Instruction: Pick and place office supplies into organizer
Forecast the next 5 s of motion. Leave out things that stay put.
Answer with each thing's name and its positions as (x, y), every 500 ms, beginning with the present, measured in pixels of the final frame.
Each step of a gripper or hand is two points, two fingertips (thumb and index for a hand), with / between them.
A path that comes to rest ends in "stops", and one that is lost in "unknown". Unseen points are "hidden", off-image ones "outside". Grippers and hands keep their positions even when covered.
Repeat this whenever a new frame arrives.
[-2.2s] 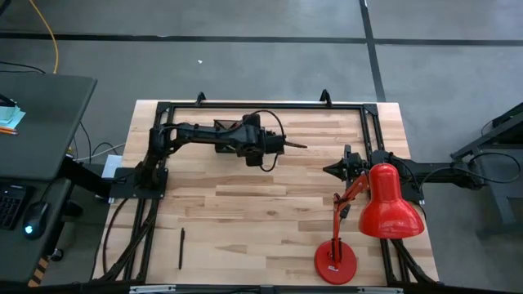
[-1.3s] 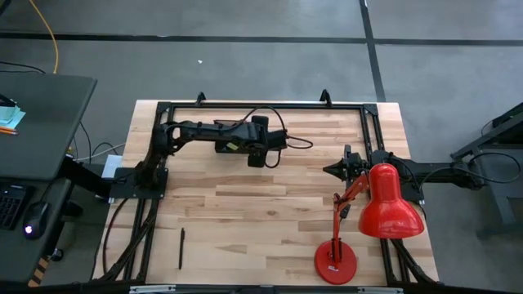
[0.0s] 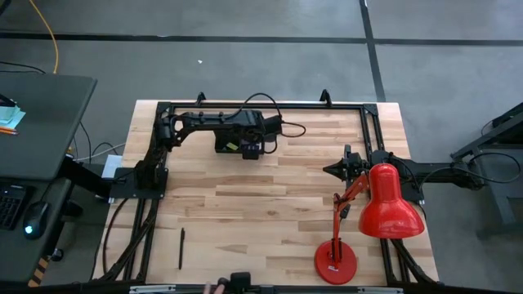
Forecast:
robot's left gripper: (253, 130)/(251, 144) (254, 131)/(252, 149) (255, 134)/(252, 152) (260, 158)/(263, 177) (247, 178)/(241, 197) (217, 189)/(233, 200) (207, 199)/(227, 203) (198, 209)/(216, 212) (172, 211)/(192, 211) (168, 220)/(189, 217) (167, 239)/(187, 236)

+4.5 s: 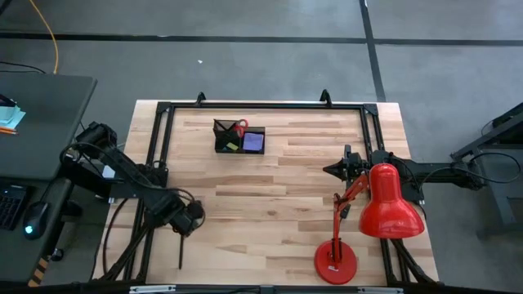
robot's left gripper: (168, 220)/(189, 217) (167, 239)/(187, 236) (171, 236)/(191, 235) (173, 237)/(193, 236) (172, 236)/(192, 236) (174, 235)/(193, 235) (174, 235)/(194, 235) (175, 235)/(194, 234) (175, 235)/(194, 234) (178, 234)/(192, 234) (181, 233)/(188, 233)

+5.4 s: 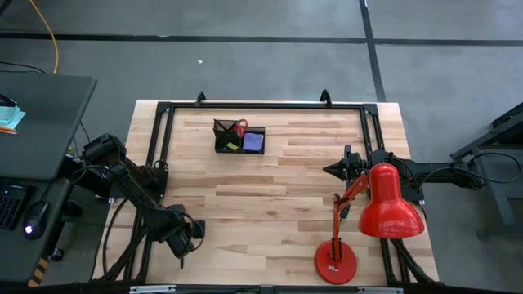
black pen: (182, 248) (187, 239) (191, 230) (201, 213) (208, 203) (212, 183) (213, 154) (214, 132) (217, 120) (222, 121) (227, 121)
robot's left gripper: (184, 233)/(186, 233) (185, 231)/(186, 231) (193, 218)/(194, 218) (205, 201)/(206, 202) (213, 190)/(213, 190) (213, 178)/(213, 178) (212, 146)/(212, 146) (211, 120)/(212, 120) (215, 108)/(216, 108) (221, 111)/(221, 111) (226, 113)/(226, 113)

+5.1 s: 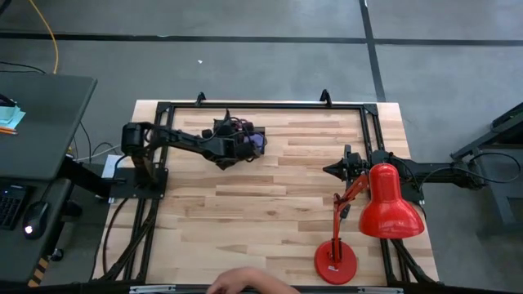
robot's left gripper: (228, 114)/(228, 114) (233, 119)/(233, 119) (230, 121)/(235, 120) (236, 137)/(243, 141) (225, 181)/(229, 186) (212, 180)/(216, 186) (202, 164)/(207, 169) (188, 146)/(194, 148) (202, 160)/(208, 164) (199, 152)/(206, 155) (217, 165)/(222, 170)
robot's right gripper: (323, 170)/(323, 170) (323, 170)/(323, 170) (323, 170)/(323, 170) (323, 170)/(323, 170) (323, 170)/(323, 170) (323, 170)/(323, 170) (323, 166)/(323, 166) (324, 161)/(324, 161) (324, 156)/(324, 156) (323, 162)/(323, 162) (323, 164)/(323, 164)

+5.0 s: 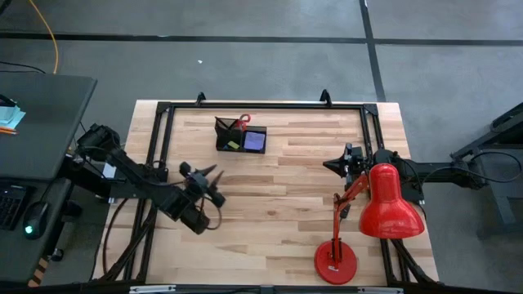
robot's left gripper: (217, 165)/(222, 170) (251, 213)/(250, 221) (227, 222)/(222, 229) (213, 206)/(210, 214) (205, 190)/(202, 198) (202, 178)/(201, 186) stops
robot's right gripper: (323, 164)/(323, 164) (322, 166)/(322, 165) (323, 172)/(323, 172) (328, 169)/(328, 169) (337, 166)/(337, 166) (329, 170)/(329, 170) stops

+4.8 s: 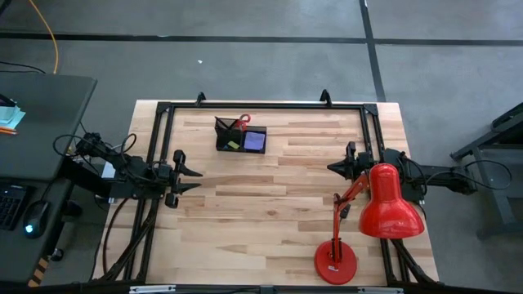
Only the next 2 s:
hand on the left: outside (1, 247)/(6, 235) (15, 230)/(26, 223) (27, 215)/(43, 214) (28, 215)/(43, 214)

